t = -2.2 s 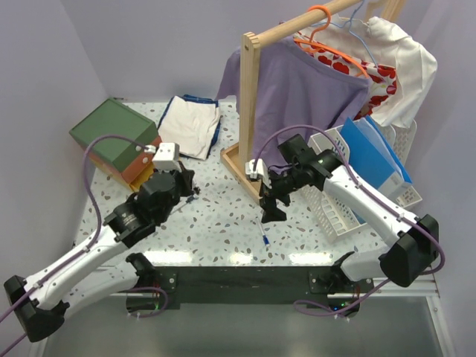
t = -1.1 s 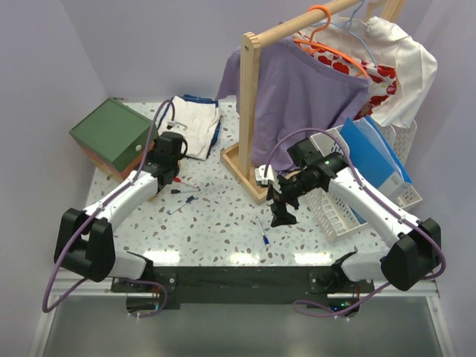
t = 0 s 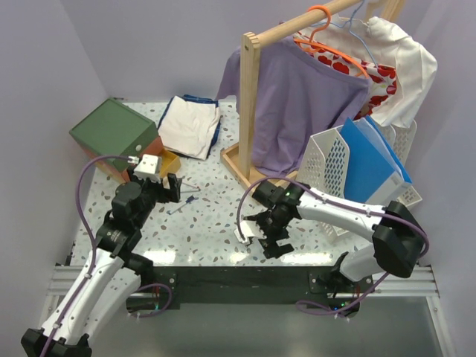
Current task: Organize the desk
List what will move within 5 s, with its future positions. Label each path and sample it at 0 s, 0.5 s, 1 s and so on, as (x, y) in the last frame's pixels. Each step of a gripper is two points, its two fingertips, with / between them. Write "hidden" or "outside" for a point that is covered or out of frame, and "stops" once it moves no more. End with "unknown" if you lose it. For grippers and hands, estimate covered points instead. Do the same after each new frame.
blue-capped white marker: (263, 232) (263, 232) hidden (257, 230) (243, 223) (221, 205) (213, 205) (206, 201) (196, 193) hidden hidden
robot's left gripper: (156, 173)/(180, 178) (153, 172)/(178, 176) (150, 172)/(175, 175) (151, 172)/(177, 176) (187, 190)/(202, 194) (196, 191)/(203, 192) (208, 196)/(213, 196) (209, 195)/(209, 195) (192, 183)/(193, 183) (160, 167)/(162, 167) (144, 163)/(146, 163)
robot's right gripper: (276, 257)/(261, 234) (264, 250)/(263, 224) (258, 243)/(261, 226) (259, 230)/(260, 230) (242, 227)/(242, 227) (220, 204)/(220, 204) (211, 207)/(211, 207) (212, 208)/(213, 203) (225, 214)/(225, 193) (254, 223)/(249, 197) (257, 225)/(250, 199)

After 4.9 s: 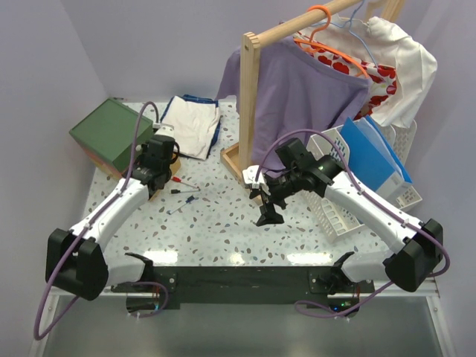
blue-capped white marker: (182, 205) (182, 205) (182, 205) (182, 205) (182, 205) (182, 205) (182, 205) (182, 205) (190, 209) (211, 218) (213, 201)
robot's left gripper: (143, 163)/(145, 163) (147, 162)/(149, 163) (145, 161)/(155, 163) (146, 160)/(167, 163) (143, 177)/(167, 178) (112, 181)/(138, 175) (103, 186)/(127, 177) (102, 186)/(127, 178) (103, 186)/(131, 177) (143, 180)/(166, 180) (185, 185)/(193, 183)
robot's right gripper: (257, 225)/(250, 199) (257, 225)/(250, 200) (257, 226)/(250, 200) (257, 227)/(249, 202) (237, 233)/(230, 209) (203, 225)/(192, 203) (186, 218)/(183, 205) (179, 210)/(177, 199) (186, 210)/(186, 209) (210, 216)/(210, 215) (215, 195)/(215, 194)

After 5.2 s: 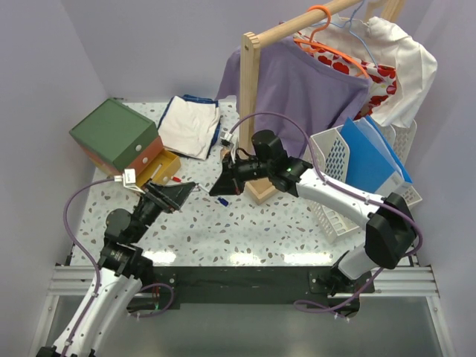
blue-capped white marker: (213, 196) (207, 197) (205, 197) (196, 194) hidden hidden hidden hidden hidden hidden hidden
robot's left gripper: (187, 184)/(194, 182) (190, 184)/(196, 183) (194, 185)/(197, 184) (194, 185)/(194, 185) (156, 166)/(157, 166) (144, 163)/(145, 163) (144, 157)/(149, 159) (140, 156)/(155, 159) (141, 171)/(164, 173) (125, 173)/(151, 170) (121, 174)/(147, 170)
robot's right gripper: (210, 192)/(210, 192) (204, 193)/(204, 193) (201, 193)/(201, 193) (200, 199)/(202, 191) (234, 213)/(231, 186) (249, 221)/(242, 192) (248, 224)/(240, 196) (248, 225)/(239, 197) (241, 227)/(235, 201) (193, 197)/(202, 177) (187, 181)/(192, 175)

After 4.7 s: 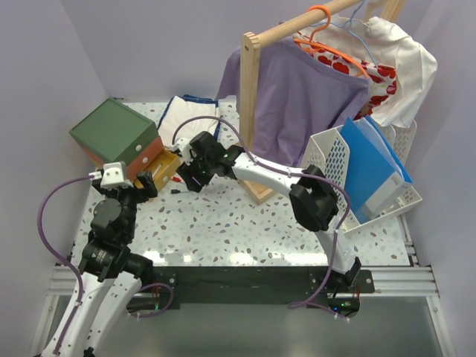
red-capped white marker: (185, 183) (185, 183) (188, 182) (193, 182) (196, 191) (195, 195) (193, 196) (180, 187) hidden hidden hidden
robot's left gripper: (123, 174)/(149, 170) (121, 174)/(147, 170) (120, 174)/(147, 170) (120, 174)/(147, 170) (130, 174)/(156, 171) (178, 186)/(188, 183) (192, 182)/(194, 182) (182, 176)/(184, 176) (152, 164)/(156, 164) (149, 157)/(153, 158) (146, 155)/(156, 158)
robot's right gripper: (189, 188)/(197, 177) (185, 182)/(190, 176) (187, 185)/(193, 179) (196, 183)/(197, 182) (200, 192)/(201, 191) (207, 192)/(207, 191) (200, 199)/(200, 198) (209, 208)/(212, 188) (238, 213)/(236, 184) (240, 223)/(234, 195) (240, 225)/(233, 198)

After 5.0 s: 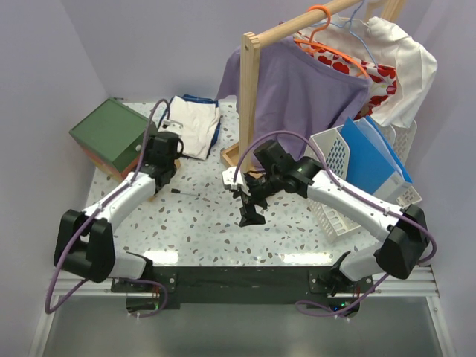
black-capped white marker: (185, 193) (185, 193) (185, 193) (186, 192) (190, 191) (193, 190) (191, 184) (185, 187) (173, 176) (161, 165) hidden
robot's left gripper: (145, 154)/(156, 158) (131, 167)/(158, 166) (118, 176)/(147, 171) (114, 177)/(142, 171) (113, 177)/(142, 171) (120, 177)/(147, 171) (169, 187)/(180, 182) (185, 186)/(188, 183) (187, 185)/(187, 185) (164, 167)/(165, 167) (152, 157)/(153, 157)
robot's right gripper: (240, 225)/(233, 198) (229, 230)/(227, 205) (193, 208)/(204, 187) (189, 198)/(196, 187) (194, 192)/(194, 192) (203, 200)/(203, 199) (201, 187)/(202, 186) (198, 197)/(198, 196) (197, 199)/(198, 196) (218, 212)/(217, 184) (239, 227)/(232, 199)

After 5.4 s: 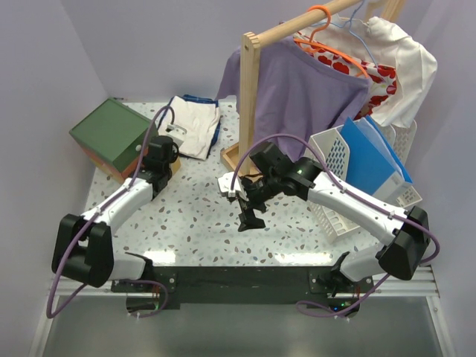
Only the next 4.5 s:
yellow drawer: (153, 171) (153, 171) (153, 171) (152, 170) (143, 163) stops
robot's left gripper: (150, 154)/(154, 157) (151, 147)/(159, 150) (172, 164)/(172, 164) (173, 176)/(173, 176) (153, 166)/(165, 172) (152, 163)/(165, 169) (162, 167)/(162, 167) (154, 170)/(159, 172) (159, 163)/(168, 167) (151, 158)/(179, 166)
robot's right gripper: (239, 230)/(230, 202) (239, 230)/(230, 202) (239, 231)/(231, 203) (239, 231)/(231, 204) (240, 230)/(231, 203) (240, 228)/(233, 201) (241, 227)/(233, 200) (241, 226)/(234, 199) (243, 224)/(236, 196) (273, 208)/(276, 177)

